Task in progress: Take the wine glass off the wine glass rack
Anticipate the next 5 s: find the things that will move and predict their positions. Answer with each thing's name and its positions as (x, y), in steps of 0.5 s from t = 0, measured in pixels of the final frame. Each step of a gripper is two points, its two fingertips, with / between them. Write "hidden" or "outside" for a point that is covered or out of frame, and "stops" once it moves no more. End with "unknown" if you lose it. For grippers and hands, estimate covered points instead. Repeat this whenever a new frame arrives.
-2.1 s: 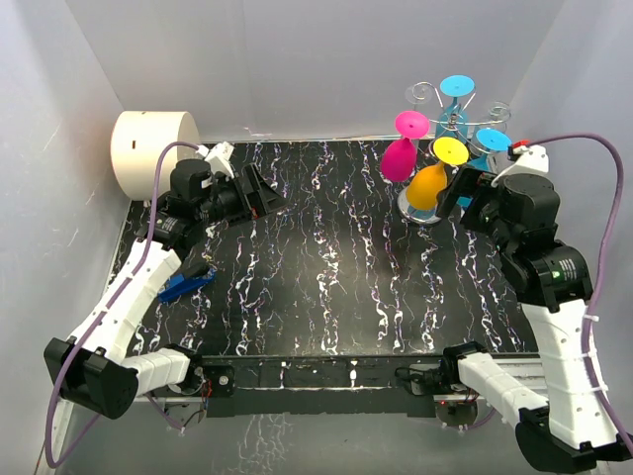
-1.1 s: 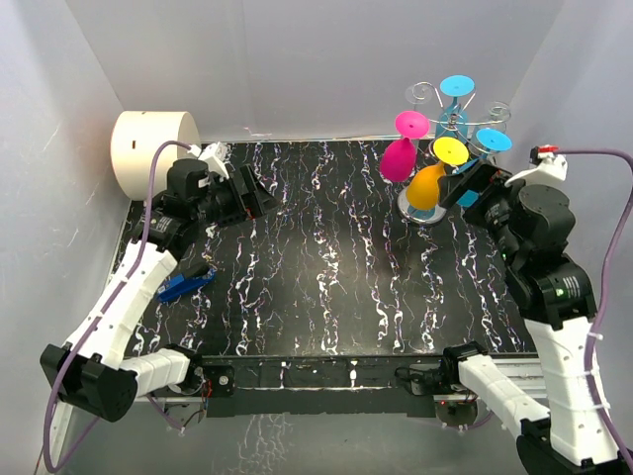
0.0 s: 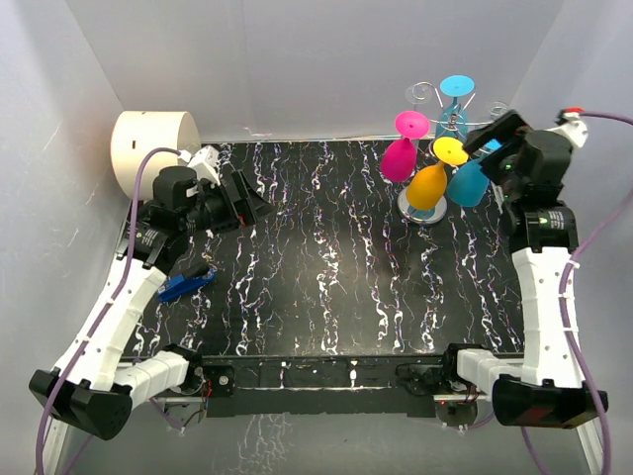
orange wine glass: (435, 175) (435, 175) (435, 175) (435, 175) (436, 176) (436, 177) (437, 179) (434, 172) (437, 170) (444, 171) (450, 173)
robot's right gripper: (470, 133)/(499, 160) (464, 141)/(480, 167) (464, 143)/(470, 160) (461, 147)/(464, 158) (460, 150)/(461, 156) (460, 152)/(460, 155) (455, 151)/(455, 154) (450, 145)/(451, 148) (450, 140)/(450, 143) (462, 137)/(462, 139) (469, 145)/(469, 148)

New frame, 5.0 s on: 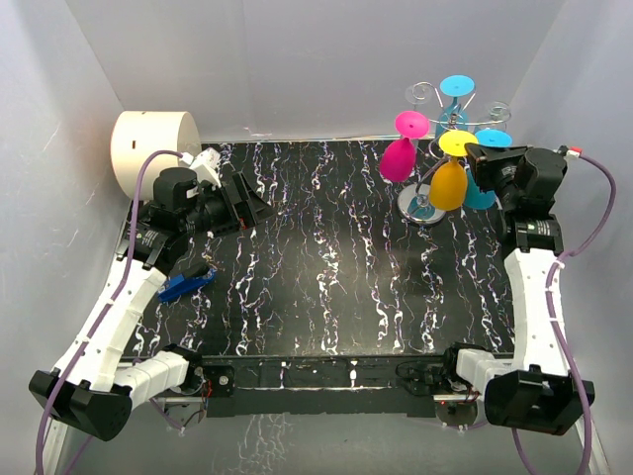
orange wine glass: (451, 171) (435, 195) (367, 252) (284, 263) (275, 241) (275, 227) (271, 218) (264, 207) (241, 186) (239, 167) (239, 162)
robot's left gripper: (247, 219)/(276, 211) (245, 223)/(274, 215) (241, 222)/(271, 215) (217, 211)/(252, 202) (207, 209)/(241, 198) (238, 214)/(259, 205) (251, 211)/(255, 209) (241, 198)/(242, 198) (216, 171)/(217, 171) (219, 152)/(220, 152) (205, 147)/(231, 142)
robot's right gripper: (469, 145)/(469, 147) (445, 172)/(445, 174) (363, 253)/(364, 252) (297, 299)/(296, 297) (290, 280)/(289, 278) (289, 265)/(288, 263) (289, 264)/(287, 261) (289, 274)/(282, 245) (296, 260)/(312, 226) (302, 238)/(333, 212) (295, 212)/(332, 191)

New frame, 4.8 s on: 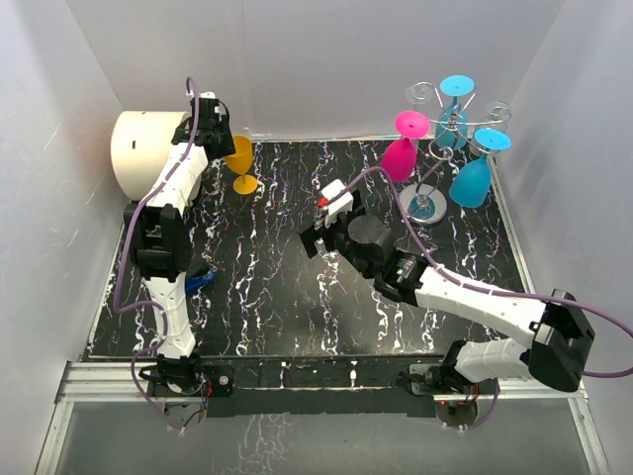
robot's left gripper: (212, 154)/(226, 151) (200, 151)/(232, 143) (222, 210)/(251, 203) (241, 224)/(264, 215) stops
robot's right gripper: (299, 226)/(333, 202) (306, 219)/(343, 200) (341, 152)/(383, 145) (406, 106)/(442, 120) (416, 110)/(442, 123) (418, 117)/(436, 125) (417, 120)/(430, 126) (417, 121)/(424, 124) (418, 118)/(421, 120) (424, 120)/(426, 122) (425, 117)/(425, 119)

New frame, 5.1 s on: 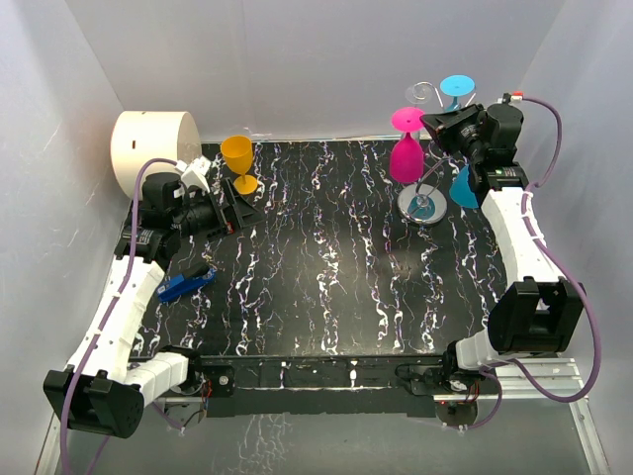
pink wine glass: (407, 146) (405, 139) (402, 137) (407, 134) (412, 130) (416, 129) (413, 146) (372, 165) (320, 203) (295, 237) (287, 234)
robot's left gripper: (242, 226)/(266, 217) (241, 227)/(265, 217) (241, 229)/(265, 219) (240, 228)/(264, 219) (240, 228)/(264, 219) (240, 229)/(264, 220) (239, 230)/(263, 221) (239, 230)/(263, 221) (238, 224)/(263, 214) (246, 224)/(267, 206) (255, 224)/(267, 213)
robot's right gripper: (424, 116)/(425, 118) (422, 109)/(423, 111) (422, 108)/(422, 110) (427, 106)/(427, 108) (432, 107)/(433, 109) (440, 112)/(440, 114) (432, 123)/(433, 125) (397, 137)/(398, 138) (331, 246)/(331, 243) (313, 285)/(312, 283) (304, 275)/(303, 273)

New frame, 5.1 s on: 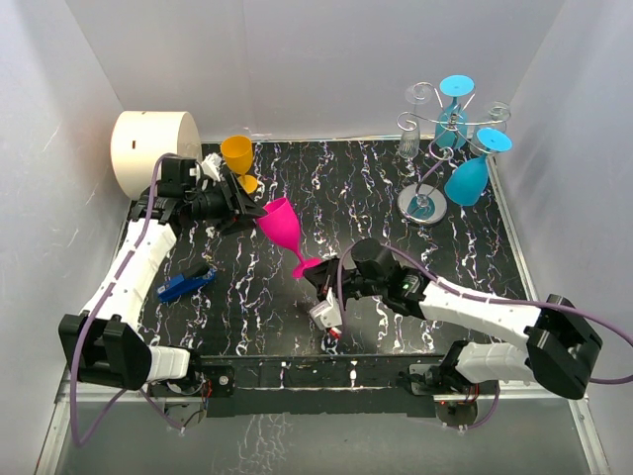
pink wine glass: (286, 234) (278, 222) (258, 211) (239, 205) (232, 195) stops
robot's left gripper: (256, 224)/(267, 215) (260, 219)/(261, 218) (228, 198)/(229, 197) (212, 193)/(213, 193) (208, 185)/(215, 183) (195, 184)/(225, 176) (222, 200)/(248, 189) (258, 213)/(280, 205) (257, 218)/(279, 214) (255, 220)/(278, 218) (254, 222)/(278, 219)
robot's right gripper: (304, 274)/(303, 273) (300, 269)/(294, 260) (295, 263)/(299, 226) (307, 162)/(342, 152) (315, 162)/(349, 155) (359, 136)/(399, 133) (423, 97)/(468, 107) (499, 100)/(536, 125) (518, 130)/(535, 155) (507, 132)/(515, 151) (506, 130)/(510, 142)

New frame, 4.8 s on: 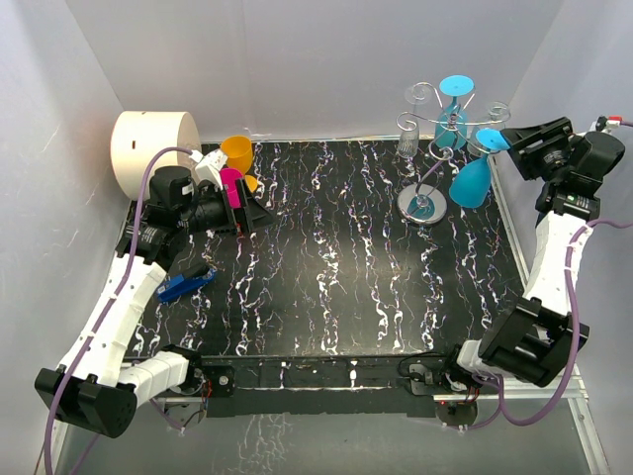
blue wine glass: (478, 169) (481, 169) (482, 164) (482, 161) (484, 166) (482, 171) (482, 167) (484, 161) (486, 157) (454, 196) (419, 236)
robot's right gripper: (506, 131)/(511, 146) (505, 132)/(508, 140) (505, 135)/(505, 137) (506, 131)/(506, 133) (510, 137)/(510, 139) (509, 141)/(509, 143) (500, 138)/(500, 140) (501, 132)/(501, 134) (514, 130)/(514, 132) (531, 143)/(530, 146) (467, 181)/(467, 183)

